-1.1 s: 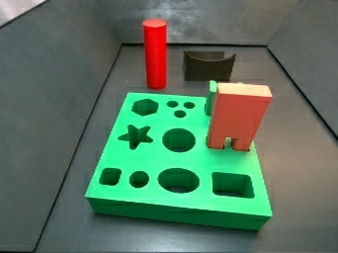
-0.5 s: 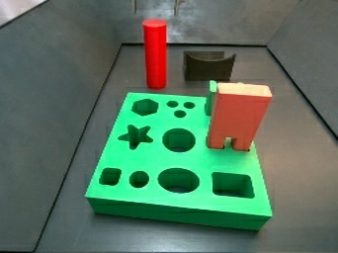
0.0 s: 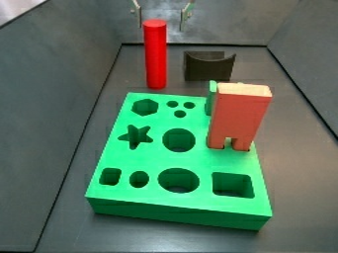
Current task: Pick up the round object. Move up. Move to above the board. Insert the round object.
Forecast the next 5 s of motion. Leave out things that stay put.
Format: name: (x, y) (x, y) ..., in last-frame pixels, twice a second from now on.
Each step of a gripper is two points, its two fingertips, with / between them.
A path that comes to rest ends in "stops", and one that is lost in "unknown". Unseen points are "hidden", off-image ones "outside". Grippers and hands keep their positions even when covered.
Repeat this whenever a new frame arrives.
red cylinder: (155, 54) (155, 54) (155, 53) (154, 51) (153, 50) (153, 31) (153, 17) (152, 11) (152, 6) (156, 10) (165, 14)
gripper: (180, 30)/(144, 28) (174, 41)/(139, 38) (164, 40)/(148, 39) (164, 38)/(148, 37) (164, 36)/(148, 35) (163, 14)/(146, 13) outside outside outside outside outside

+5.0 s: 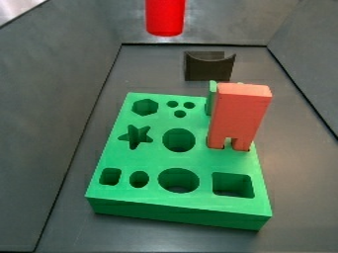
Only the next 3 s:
red cylinder: (165, 14) (171, 40) (176, 62) (180, 83) (182, 99) (178, 108) (174, 117)
green shape board: (181, 160) (181, 160) (181, 160) (181, 160) (179, 160) (174, 161) (170, 162)
salmon two-legged block: (238, 115) (238, 115) (238, 115) (238, 115) (236, 116) (232, 117) (228, 118)
green peg block: (224, 99) (224, 99) (224, 99) (224, 99) (223, 100) (220, 101) (217, 101)
gripper: outside outside (190, 55)/(161, 56) (192, 74)/(164, 75) (204, 75)/(175, 77) (194, 86)/(167, 87) (189, 105)/(164, 107)

